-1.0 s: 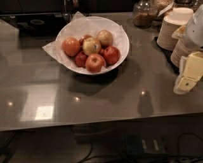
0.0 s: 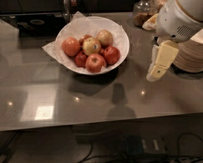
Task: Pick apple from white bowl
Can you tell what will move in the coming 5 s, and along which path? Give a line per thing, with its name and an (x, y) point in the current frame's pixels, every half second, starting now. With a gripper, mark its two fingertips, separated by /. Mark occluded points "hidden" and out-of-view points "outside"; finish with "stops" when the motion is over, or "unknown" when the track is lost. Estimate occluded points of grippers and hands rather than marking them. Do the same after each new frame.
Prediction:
robot gripper: (149, 79)/(143, 27) (144, 79)/(140, 28) (131, 79)/(130, 30) (124, 71)/(123, 22) (120, 60)/(117, 11) (115, 52)/(110, 9) (110, 46)/(105, 13) (106, 44)/(100, 16) (101, 47)/(96, 22) (99, 50)/(94, 27) (97, 52)/(91, 30)

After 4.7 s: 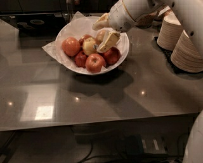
yellow apple with sticker: (92, 46) (92, 46) (92, 46) (92, 46) (92, 46) (92, 46) (92, 46) (93, 46) (93, 46) (92, 46) (88, 42)
light red apple: (95, 63) (95, 63) (93, 64) (91, 64) stops
robot gripper: (98, 51)/(93, 28) (96, 53)/(90, 30) (92, 54)/(86, 34) (89, 54)/(83, 36) (89, 54)/(83, 37) (90, 54)/(83, 38) (92, 54)/(85, 39) (93, 54)/(87, 39) (93, 54)/(87, 39) (92, 54)/(87, 39) (87, 51)/(84, 33)

